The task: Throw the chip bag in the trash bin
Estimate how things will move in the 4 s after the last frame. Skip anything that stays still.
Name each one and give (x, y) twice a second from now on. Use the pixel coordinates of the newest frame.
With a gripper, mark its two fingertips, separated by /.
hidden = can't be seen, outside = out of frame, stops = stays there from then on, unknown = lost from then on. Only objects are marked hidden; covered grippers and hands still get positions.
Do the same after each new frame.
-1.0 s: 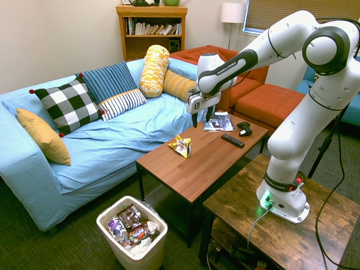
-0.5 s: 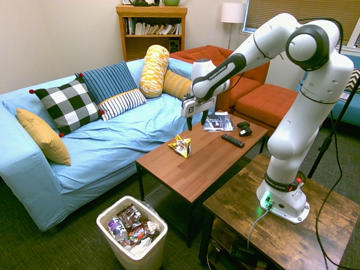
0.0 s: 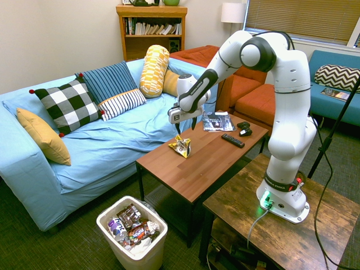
yellow chip bag: (181, 146) (181, 146) (181, 147) (182, 147) (183, 147) (177, 141) (155, 147) (139, 180) (137, 197)
robot gripper: (179, 134)/(192, 130) (175, 139)/(188, 135) (174, 147)/(188, 142) (177, 147)/(187, 142) (179, 146)/(187, 143) (173, 141)/(177, 139) (151, 148)/(154, 146) (134, 182)/(137, 179) (130, 199)/(133, 195)

